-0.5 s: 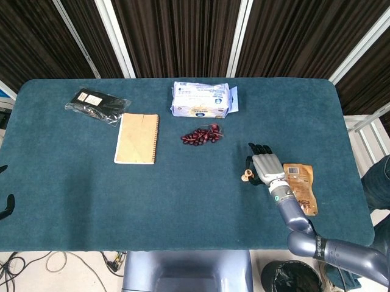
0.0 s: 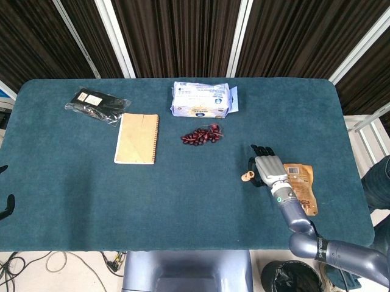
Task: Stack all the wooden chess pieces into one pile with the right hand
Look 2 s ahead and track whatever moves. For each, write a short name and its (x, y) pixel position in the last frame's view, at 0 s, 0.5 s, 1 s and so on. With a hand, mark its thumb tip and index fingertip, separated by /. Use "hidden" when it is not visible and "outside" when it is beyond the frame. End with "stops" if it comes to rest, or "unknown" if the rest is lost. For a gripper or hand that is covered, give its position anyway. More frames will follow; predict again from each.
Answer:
right robot hand: (252, 179)/(250, 170) (253, 180)/(251, 172) (252, 180)/(250, 171) (251, 180)/(248, 169) (252, 180)/(248, 161)

